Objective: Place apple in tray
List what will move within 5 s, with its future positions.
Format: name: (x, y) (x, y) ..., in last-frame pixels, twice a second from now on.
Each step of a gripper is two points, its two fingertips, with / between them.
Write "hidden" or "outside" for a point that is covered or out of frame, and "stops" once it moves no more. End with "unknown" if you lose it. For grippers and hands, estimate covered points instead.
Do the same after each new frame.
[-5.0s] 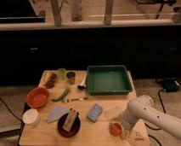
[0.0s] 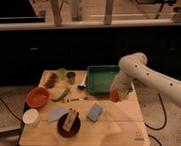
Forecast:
red apple: (115, 96) (115, 95) (115, 93) (115, 92) (115, 91) (115, 89) (115, 88) (115, 87) (116, 86) (116, 84) (116, 83)
robot's right gripper: (115, 96)/(114, 95) (114, 92)/(113, 92) (113, 90)/(112, 89) (113, 88)/(112, 87) (113, 87)/(112, 86) (113, 85)/(112, 84) (114, 84)/(113, 83) (114, 83)/(114, 82) (114, 83)/(114, 82) (115, 82)/(114, 81) (116, 83)/(113, 80)

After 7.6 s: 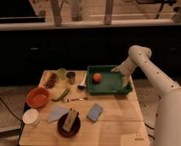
red apple: (97, 78) (104, 78) (106, 78) stops

